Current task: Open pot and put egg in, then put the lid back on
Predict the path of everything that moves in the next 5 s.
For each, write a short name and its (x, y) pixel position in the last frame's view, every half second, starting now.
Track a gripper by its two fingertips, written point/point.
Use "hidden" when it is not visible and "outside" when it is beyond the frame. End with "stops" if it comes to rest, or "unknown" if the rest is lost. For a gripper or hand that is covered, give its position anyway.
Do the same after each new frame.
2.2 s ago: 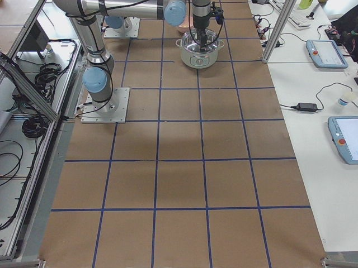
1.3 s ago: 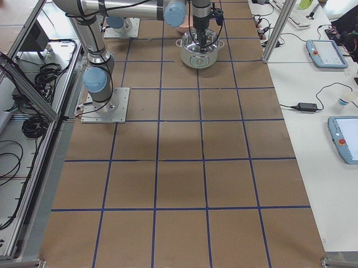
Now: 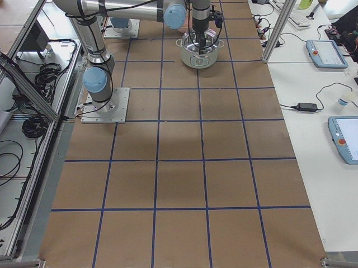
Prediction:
robot's left gripper: (184, 11)/(182, 17) (184, 14)/(181, 21) (186, 16)/(183, 22) (188, 17)/(184, 23) (186, 20)/(182, 26) (187, 21)/(183, 27) (187, 21)/(183, 27) (187, 22)/(183, 27) (187, 22)/(183, 28) (187, 23)/(183, 29) (186, 26)/(184, 29)

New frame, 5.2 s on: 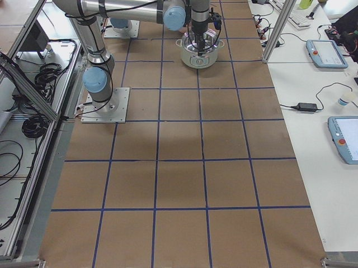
robot's left gripper: (186, 26)/(184, 29) (187, 25)/(185, 28) (189, 23)/(187, 26) (192, 19)/(190, 22) (195, 8)/(193, 10) outside/(194, 2) stops
robot's right gripper: (197, 44)/(200, 55) (197, 44)/(200, 55) (197, 44)/(200, 55) (197, 44)/(200, 55) (197, 44)/(200, 55) (197, 44)/(200, 56) (197, 44)/(200, 56) (197, 44)/(200, 55) (198, 32)/(200, 43) (203, 23)/(203, 33) (202, 26)/(202, 36)

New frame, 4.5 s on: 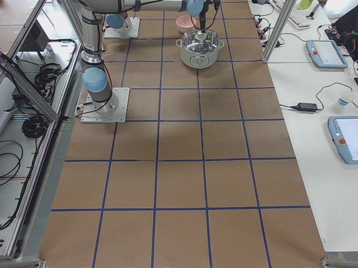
glass pot lid: (200, 41) (200, 41) (200, 41) (200, 41) (200, 41) (200, 41) (202, 40) (203, 40) (202, 47) (200, 48) (199, 49)
robot's left gripper: outside/(193, 1) outside/(193, 0) outside/(193, 0) outside outside/(193, 0) outside/(192, 1) outside/(193, 0) (195, 3)/(194, 7) (202, 21)/(202, 25) (204, 33)/(203, 37) (200, 35)/(198, 39)
robot's right gripper: (203, 23)/(203, 33) (202, 25)/(202, 35) (201, 29)/(201, 38) (202, 24)/(202, 34) (201, 29)/(201, 38) (201, 32)/(201, 38) (203, 31)/(203, 36) (205, 31)/(205, 36) (202, 38)/(202, 44) stops

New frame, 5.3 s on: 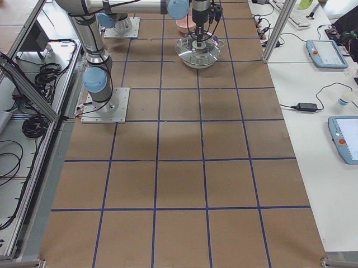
glass pot lid: (198, 50) (198, 46) (198, 41) (199, 39) (200, 39) stops
robot's left gripper: (199, 35)/(198, 40) (203, 23)/(202, 31) outside/(198, 5) outside stops
robot's right gripper: (199, 40)/(199, 46) (198, 41)/(198, 47) (199, 37)/(199, 43) (199, 25)/(200, 30) (201, 26)/(202, 31) (201, 29)/(202, 34) (200, 30)/(200, 35) (201, 29)/(201, 34) (200, 31)/(201, 36) (203, 28)/(204, 35) (208, 27)/(207, 35)

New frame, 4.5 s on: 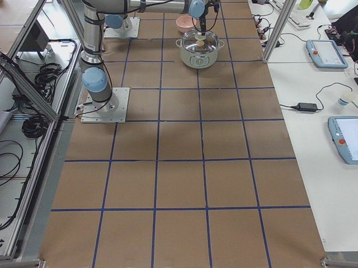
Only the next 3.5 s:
robot's right gripper: (202, 28)/(203, 35) (208, 26)/(207, 35) (207, 34)/(206, 44) (203, 37)/(202, 49) stops

